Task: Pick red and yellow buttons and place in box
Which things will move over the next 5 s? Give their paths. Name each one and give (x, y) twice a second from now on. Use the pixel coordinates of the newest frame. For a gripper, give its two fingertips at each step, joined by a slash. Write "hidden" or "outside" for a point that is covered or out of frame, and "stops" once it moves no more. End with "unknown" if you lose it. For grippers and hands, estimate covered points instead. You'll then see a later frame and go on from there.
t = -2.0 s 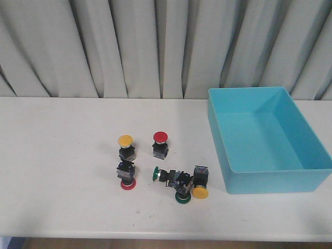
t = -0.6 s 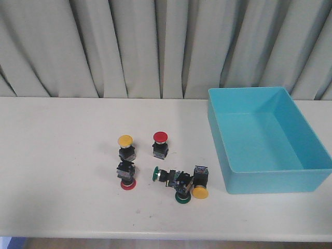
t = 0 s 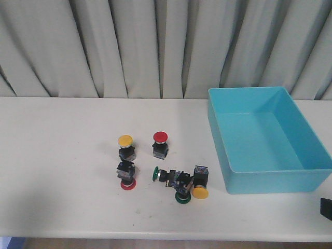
red mushroom push button: (160, 145) (160, 145) (160, 145) (160, 145) (160, 145) (160, 145) (160, 145) (160, 142) (148, 119) (101, 134) (97, 174)
robot's left gripper: outside outside (28, 140)/(50, 161) (118, 123)/(128, 143) (153, 126)/(167, 138) (157, 127)/(173, 137) (159, 137)/(175, 146) (161, 140)/(171, 146) (151, 102)/(163, 108) (88, 120)/(101, 130) (75, 166)/(89, 174)
robot's right gripper: outside (324, 191)/outside (323, 190)/outside (324, 190)/outside (324, 190)/outside (324, 190)/outside (324, 190)/outside (324, 190)/outside (324, 190)/outside (324, 190)/outside (316, 192)/outside

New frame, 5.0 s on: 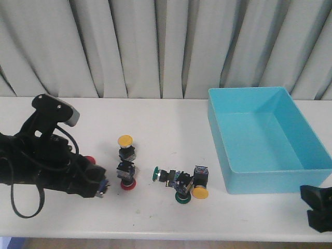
red mushroom push button: (96, 177) (150, 172) (153, 169) (153, 169) (153, 168) (169, 161) (244, 140) (281, 137) (271, 149) (270, 155) hidden
robot's left gripper: (81, 166)/(94, 174) (142, 162)/(152, 167) (147, 159)/(157, 163) (148, 160)/(157, 165) (148, 160)/(158, 164) (139, 170)/(153, 189) (80, 165)/(94, 191) (41, 156)/(62, 177) (40, 157)/(62, 178) (40, 157)/(62, 178) (42, 154)/(63, 175)
robot's right gripper: (313, 194)/outside (198, 212)/(209, 183) (159, 199)/(172, 171) (155, 191)/(168, 167) (157, 187)/(165, 172) (160, 185)/(168, 170) (242, 145)/(253, 140) (276, 149)/(288, 147) (262, 159)/(273, 158) (264, 162)/(279, 161) (250, 112)/(267, 109)

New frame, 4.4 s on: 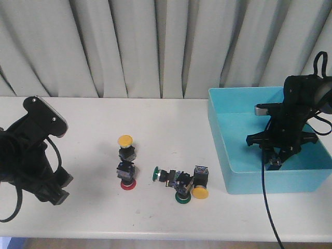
yellow mushroom push button: (127, 148) (127, 148) (127, 148) (127, 148) (125, 144) (124, 140) (122, 136) (79, 141) (96, 152) (131, 149) (139, 141)
robot's left gripper: (40, 157)/(62, 178) (41, 155)/(63, 176) (49, 148)/(72, 168) (96, 136)/(116, 149) (122, 137)/(141, 147) (128, 145)/(140, 151) (125, 130)/(136, 135) (89, 110)/(102, 117) (81, 160)/(94, 164) (136, 135)/(146, 134) (140, 130)/(149, 128)
robot's right gripper: (265, 162)/(278, 161) (259, 122)/(275, 121) (223, 150)/(240, 141) (211, 175)/(226, 162) (210, 173)/(226, 160) (210, 173)/(225, 159) (210, 173)/(225, 159) (210, 173)/(226, 159) (210, 173)/(226, 159) (188, 179)/(204, 150) (149, 162)/(162, 134)

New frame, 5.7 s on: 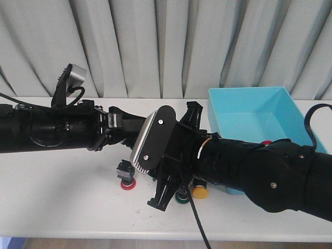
yellow mushroom push button: (139, 140) (183, 136) (227, 133) (272, 129) (262, 142) (251, 154) (248, 158) stops
robot's left gripper: (140, 129)/(149, 126) (138, 129)/(151, 125) (119, 119)/(137, 115) (102, 126)/(121, 137) (101, 126)/(120, 138) (100, 127)/(119, 139) (53, 131)/(74, 150) outside outside outside outside
robot's right gripper: (139, 157)/(147, 137) (139, 160)/(147, 140) (190, 158)/(198, 141) (270, 142)/(285, 139) (251, 155)/(264, 155) (249, 153)/(267, 152) (263, 129)/(284, 125) (293, 180)/(318, 175) (316, 205)/outside (325, 206)/(325, 206) (328, 216)/(328, 216)

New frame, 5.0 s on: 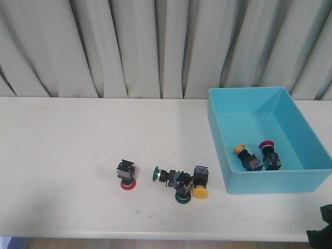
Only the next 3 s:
robot's right gripper: (328, 216)/(328, 216) (328, 216)/(328, 216) (328, 216)/(328, 216) (328, 216)/(328, 216) (328, 216)/(328, 216) outside outside

